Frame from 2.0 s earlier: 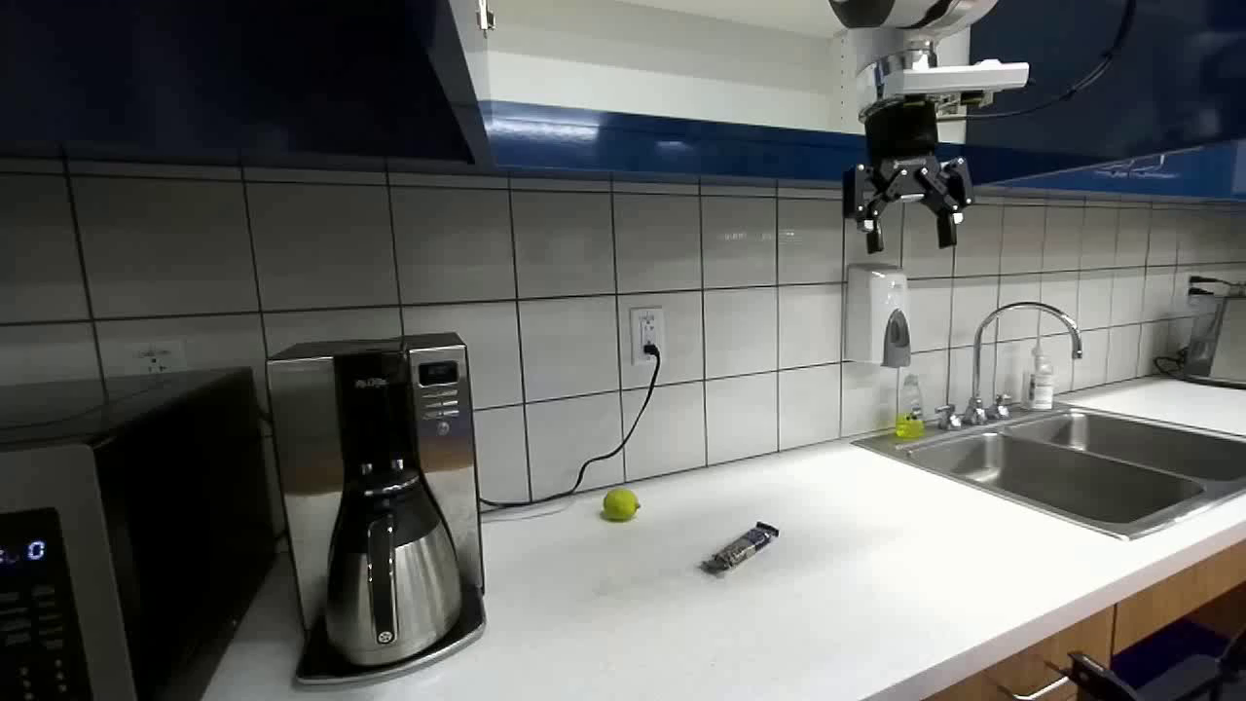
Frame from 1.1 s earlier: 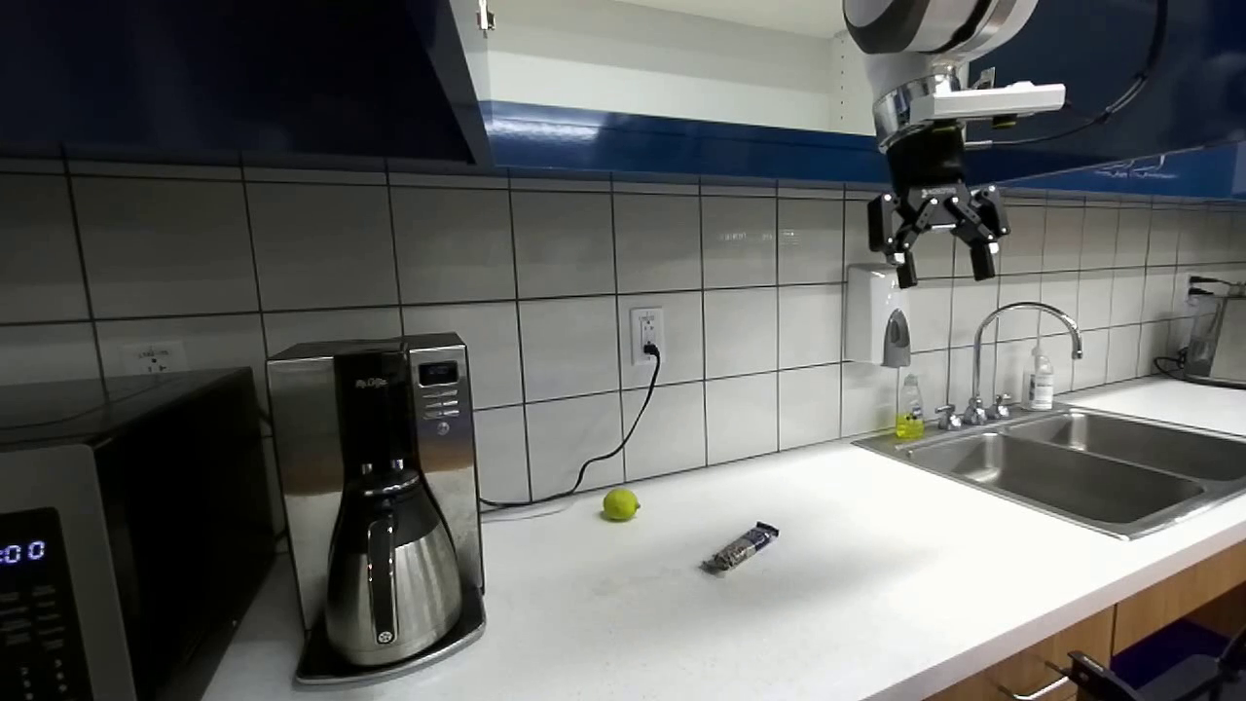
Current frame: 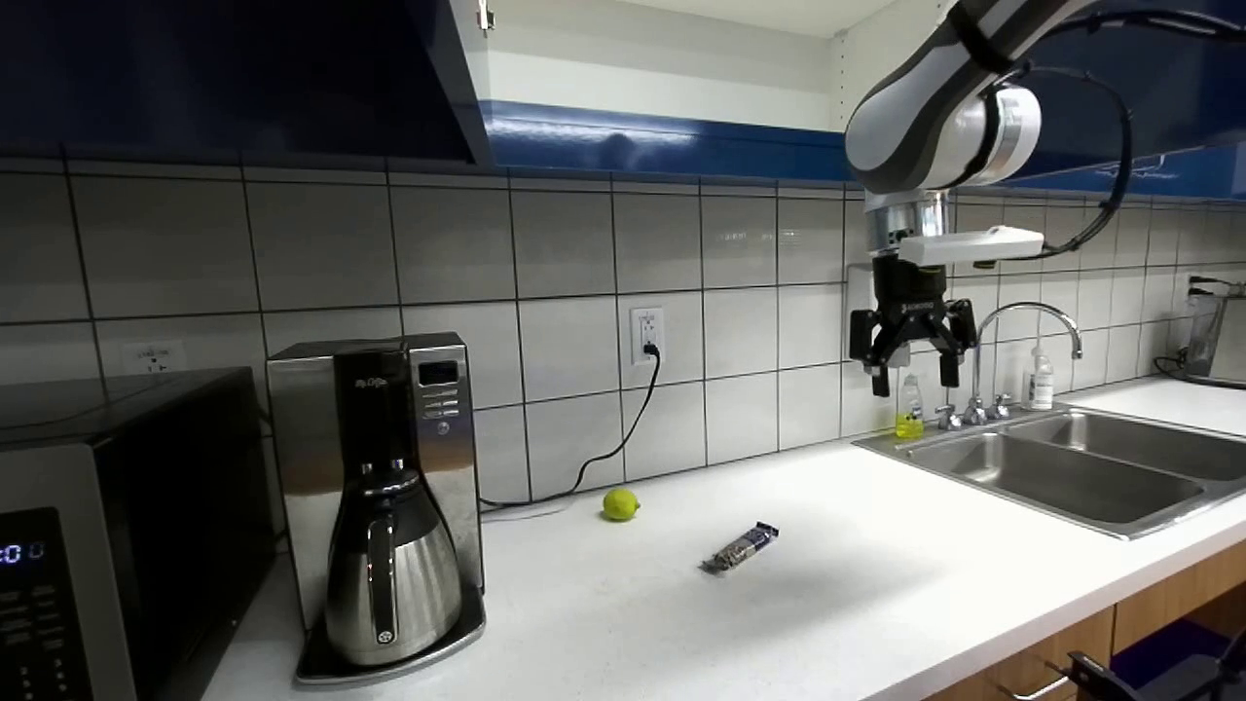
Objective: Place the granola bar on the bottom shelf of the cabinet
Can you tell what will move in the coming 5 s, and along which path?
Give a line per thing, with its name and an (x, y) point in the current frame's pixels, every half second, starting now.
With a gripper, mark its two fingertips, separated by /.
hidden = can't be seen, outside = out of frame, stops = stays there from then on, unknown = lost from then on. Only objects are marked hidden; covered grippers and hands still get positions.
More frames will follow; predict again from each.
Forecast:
gripper: (946, 386)/(886, 396) (881, 444)/(827, 455) (832, 480)/(782, 492) (804, 508)/(756, 522) (785, 523)/(740, 538) (786, 525)/(740, 540) (786, 526)/(738, 539) (782, 525)/(728, 529) (783, 523)/(728, 522) (780, 538)/(725, 535) (782, 547)/(727, 543)

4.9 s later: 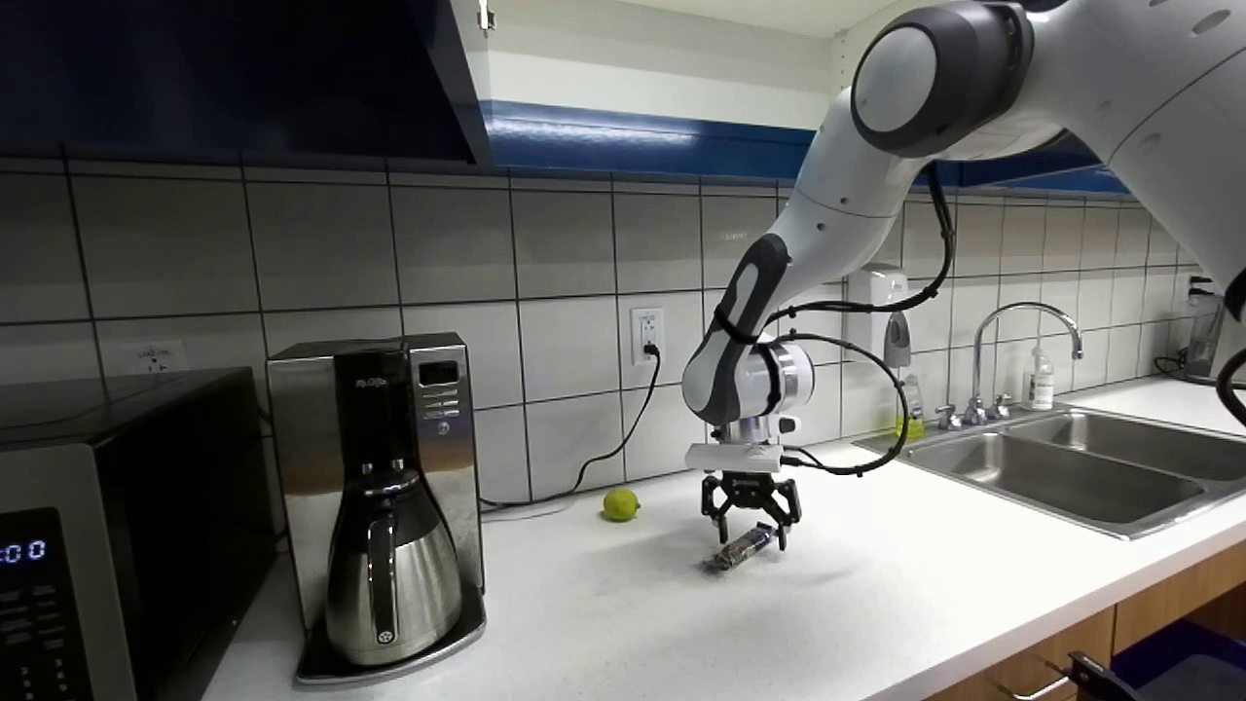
wrapped granola bar: (742, 547) (742, 547) (742, 547) (740, 551) (742, 551) (740, 543) (734, 516) (749, 519) (768, 517) (786, 517) (794, 493)
gripper: (782, 547)/(727, 543) (782, 549)/(728, 543) (781, 551)/(727, 544) (764, 553)/(738, 549) (760, 552)/(741, 550) (758, 545)/(739, 542) (748, 522)/(729, 520) (757, 522)/(737, 524) (778, 517)/(759, 523) (787, 512)/(768, 519) (811, 518)/(791, 526)

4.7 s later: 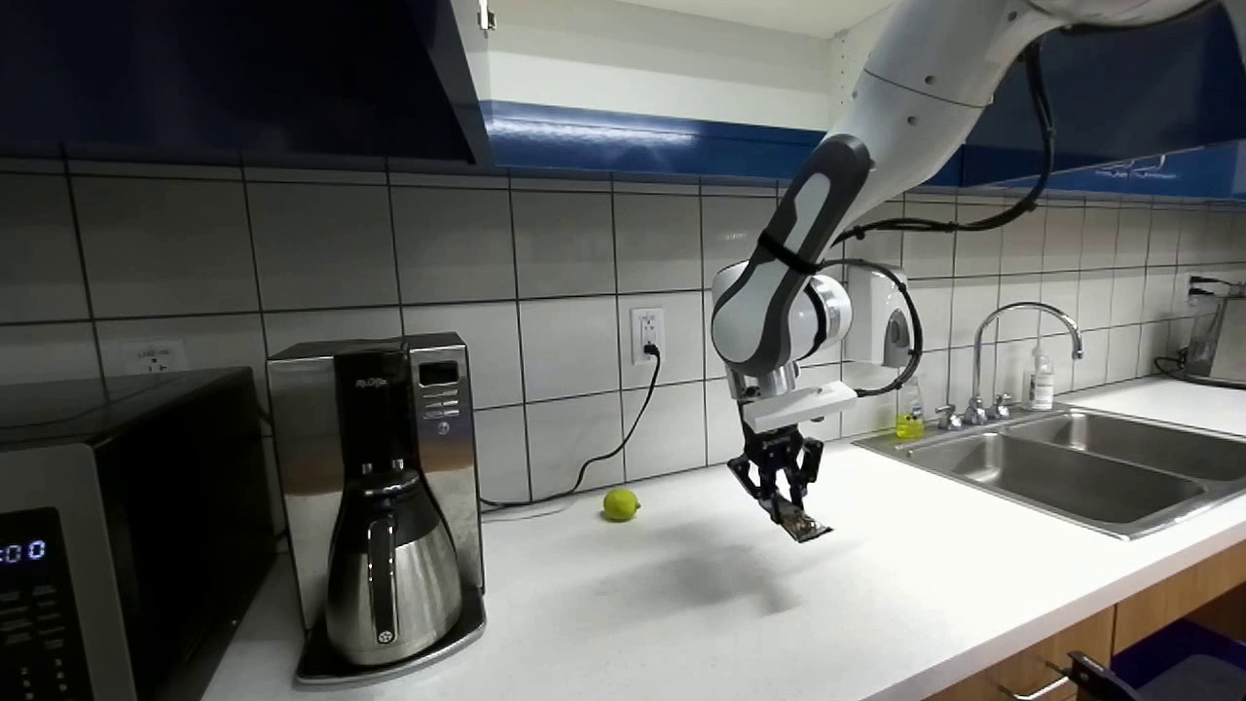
wrapped granola bar: (794, 518) (794, 470) (793, 422) (791, 373) (779, 298) (766, 224) (754, 156) (743, 129) (732, 102) (719, 92) (703, 100)
gripper: (797, 514)/(778, 521) (820, 519)/(800, 526) (810, 460)/(789, 468) (793, 367)/(772, 372) (780, 282)/(758, 285) (769, 215)/(746, 217) (759, 151)/(735, 151) (751, 116)/(727, 115) (741, 94)/(717, 93) (728, 99)/(706, 98) (712, 107)/(691, 106)

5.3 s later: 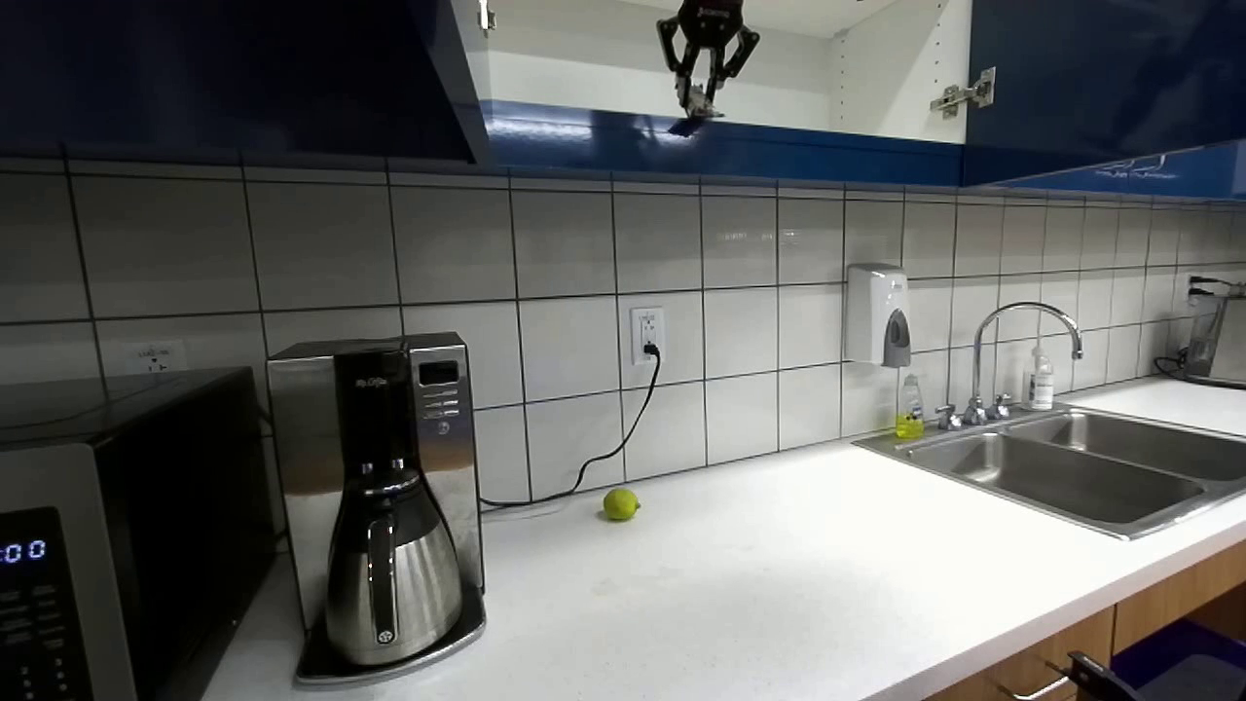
gripper: (706, 108)/(685, 107) (699, 113)/(679, 111) (702, 130)/(667, 127) (715, 115)/(662, 110) (724, 96)/(669, 91) (739, 87)/(681, 83) (763, 85)/(703, 81) (804, 145)/(741, 143) (844, 286)/(781, 288) (867, 401)/(810, 412) (887, 477)/(833, 495)

